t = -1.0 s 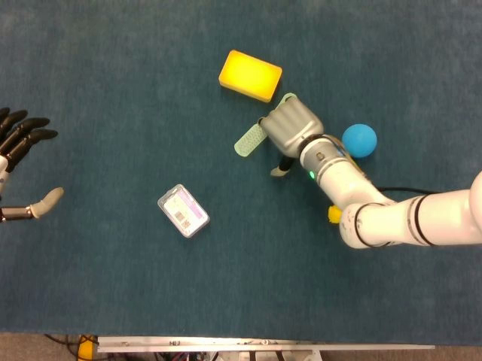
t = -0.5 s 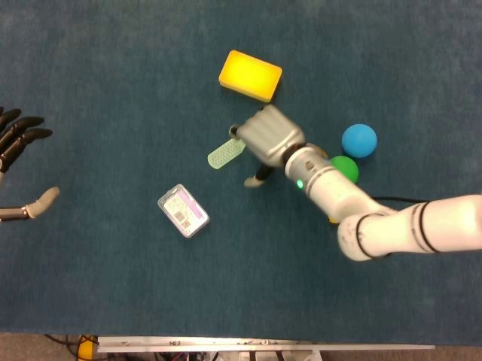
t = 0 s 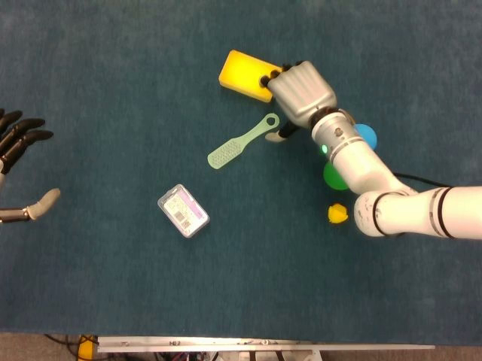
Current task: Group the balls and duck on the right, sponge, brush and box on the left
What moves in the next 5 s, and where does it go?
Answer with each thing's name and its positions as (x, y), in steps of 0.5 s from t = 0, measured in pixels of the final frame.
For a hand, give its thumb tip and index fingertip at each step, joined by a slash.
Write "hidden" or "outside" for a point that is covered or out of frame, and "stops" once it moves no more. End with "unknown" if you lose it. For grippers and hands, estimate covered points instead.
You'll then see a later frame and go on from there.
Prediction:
yellow sponge: (250, 76) (250, 76) (246, 80) (236, 93) (226, 111) (220, 121) (197, 158) (194, 166) stops
light green brush: (241, 142) (241, 142) (241, 142) (240, 145) (239, 151) (239, 154) (242, 166) stops
left robot hand: (58, 191)/(52, 134) (52, 192)/(46, 135) (49, 190)/(42, 134) (49, 190)/(41, 133) (50, 190)/(43, 133) (44, 191)/(36, 134) (43, 191)/(35, 134) (50, 193)/(44, 135) (103, 201)/(109, 141) (169, 213)/(191, 159) (217, 217)/(237, 172)
right robot hand: (267, 137)/(263, 84) (270, 124)/(266, 64) (268, 135)/(261, 76) (263, 153)/(251, 94) (264, 155)/(248, 95) (246, 173)/(231, 114) (228, 209)/(204, 152) (251, 205)/(223, 148) (305, 168)/(284, 100) (360, 151)/(346, 73) (377, 150)/(368, 71)

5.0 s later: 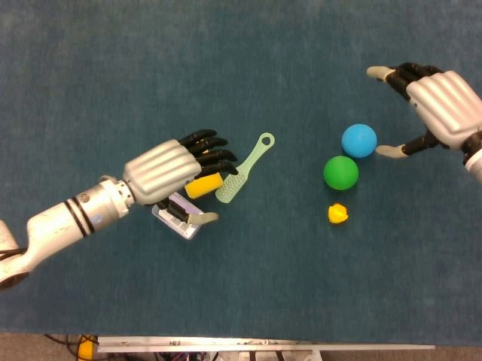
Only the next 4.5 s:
yellow sponge: (195, 165) (195, 165) (195, 165) (195, 165) (188, 164) (166, 155) (156, 153) stops
light green brush: (243, 169) (243, 169) (243, 169) (243, 169) (234, 170) (210, 163) (195, 161) stops
left robot hand: (217, 217)/(237, 172) (233, 222)/(249, 183) (235, 222)/(247, 186) (234, 224)/(244, 188) (223, 224)/(233, 189) (200, 217)/(208, 182) (165, 196)/(169, 157) (102, 153)/(96, 107) (14, 157)/(0, 102) outside
right robot hand: (377, 150)/(368, 71) (377, 153)/(368, 77) (382, 153)/(374, 78) (384, 155)/(376, 81) (385, 156)/(378, 82) (384, 158)/(376, 83) (404, 155)/(397, 79) (450, 147)/(444, 69) outside outside

